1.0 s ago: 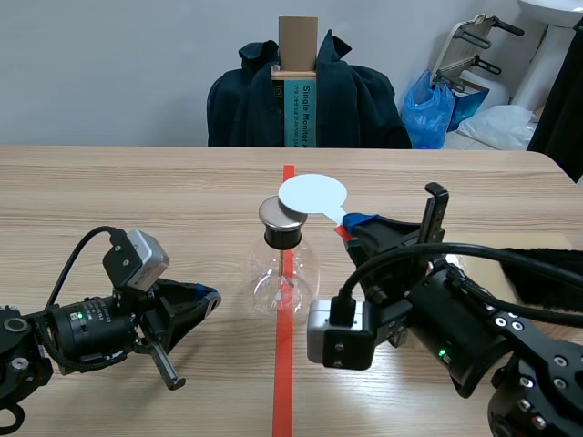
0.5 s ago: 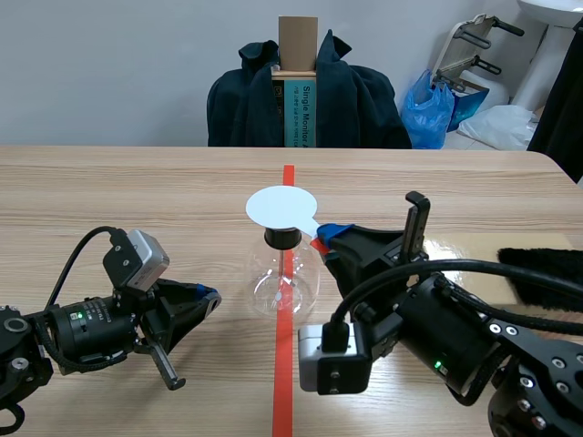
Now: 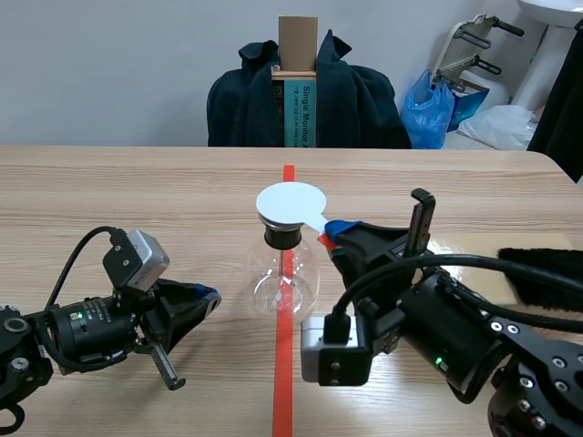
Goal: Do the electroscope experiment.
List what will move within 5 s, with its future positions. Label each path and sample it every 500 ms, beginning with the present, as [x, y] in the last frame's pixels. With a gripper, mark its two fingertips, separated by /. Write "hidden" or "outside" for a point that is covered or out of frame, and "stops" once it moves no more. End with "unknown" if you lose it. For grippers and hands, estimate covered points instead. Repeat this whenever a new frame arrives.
round metal paddle with red-taped handle: [295, 208] [357, 163] [415, 172] [467, 249] [490, 284] [480, 285] stops
robot's left gripper: [214, 295]/[214, 295] [214, 295]/[214, 295] [214, 295]/[214, 295] [196, 296]/[197, 297] [128, 260]/[159, 356] [85, 264]/[124, 379] [81, 260]/[129, 365] [78, 253]/[127, 353] stops
robot's right gripper: [330, 237]/[330, 236] [390, 187]/[390, 186] [446, 179]/[447, 177] [514, 295]/[515, 294] [515, 325]/[516, 324] [495, 343]/[524, 302] [502, 386]/[536, 330] outside [471, 261]/[553, 182] [421, 287]/[464, 204] [397, 274]/[455, 214]

